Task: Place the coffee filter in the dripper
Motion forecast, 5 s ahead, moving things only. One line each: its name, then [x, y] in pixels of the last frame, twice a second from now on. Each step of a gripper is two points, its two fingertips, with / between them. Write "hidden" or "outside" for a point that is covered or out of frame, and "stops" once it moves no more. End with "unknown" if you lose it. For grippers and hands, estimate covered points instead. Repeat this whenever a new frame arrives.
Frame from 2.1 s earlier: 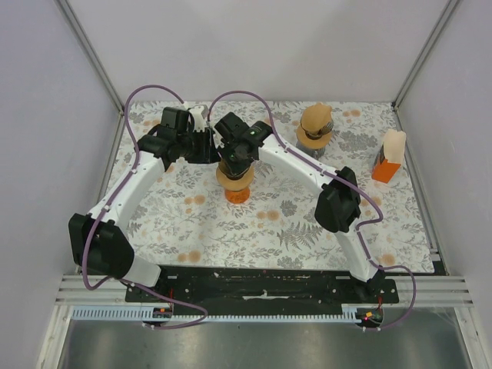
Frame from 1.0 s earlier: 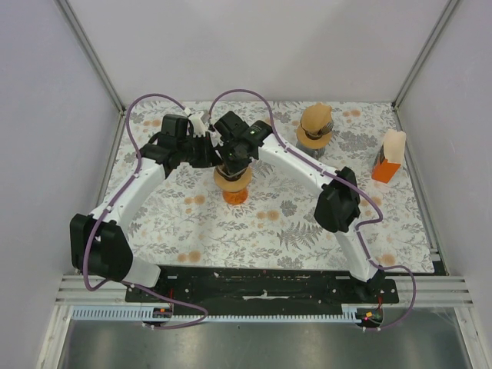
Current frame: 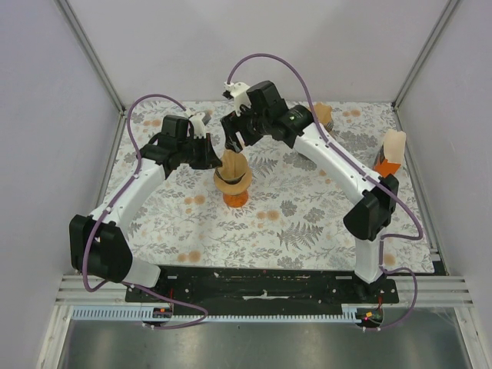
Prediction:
brown paper coffee filter: [232, 165] [232, 167] [231, 168] [230, 170] [230, 167] [230, 167] [223, 159] [224, 159] [230, 166] stops
robot's left gripper: [221, 164]/[221, 164] [221, 165]/[221, 165] [221, 166]/[221, 166] [216, 157]/[225, 158] [209, 160]/[224, 164] [208, 160]/[222, 164] [205, 141]/[223, 148] [208, 150]/[222, 157] [213, 165]/[225, 171] [212, 166]/[224, 172] [214, 159]/[228, 165]
robot's right gripper: [226, 147]/[242, 135] [231, 157]/[231, 156] [232, 165]/[234, 163] [233, 164]/[233, 164] [232, 168]/[238, 162] [228, 167]/[241, 155] [247, 148]/[265, 133] [282, 137]/[303, 126] [238, 154]/[257, 142] [233, 168]/[250, 157] [234, 173]/[251, 163]

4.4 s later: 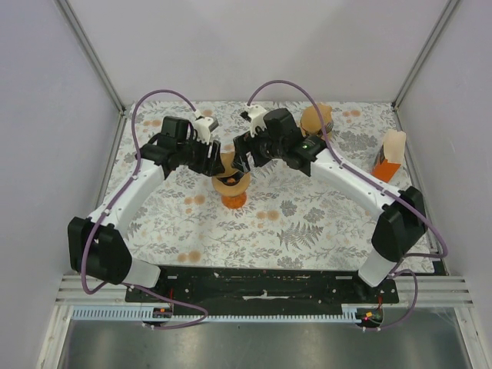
robot's left gripper: [211, 165]/[224, 170] [213, 164]/[227, 169] [214, 156]/[228, 161] [210, 167]/[222, 172] [210, 167]/[222, 171] [211, 167]/[222, 171] [208, 164]/[223, 169] [205, 156]/[220, 160] [208, 167]/[219, 166] [210, 171]/[220, 169] [207, 164]/[217, 160]
robot's right gripper: [233, 165]/[251, 154] [235, 173]/[252, 163] [235, 175]/[252, 164] [233, 172]/[251, 160] [228, 159]/[247, 143] [226, 160]/[226, 160] [230, 168]/[230, 168] [233, 177]/[233, 177] stops

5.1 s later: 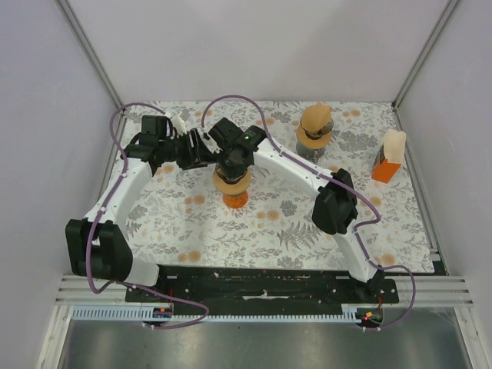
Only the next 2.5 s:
robot's left gripper: [208, 164]/[218, 160] [216, 170]/[219, 168] [216, 169]/[217, 169] [213, 166]/[219, 164] [207, 154]/[219, 152] [160, 135]/[179, 130]
robot's right gripper: [230, 180]/[230, 180] [229, 180]/[229, 180] [231, 159]/[231, 159] [239, 149]/[239, 149] [242, 147]/[257, 139] [325, 147]/[353, 146]

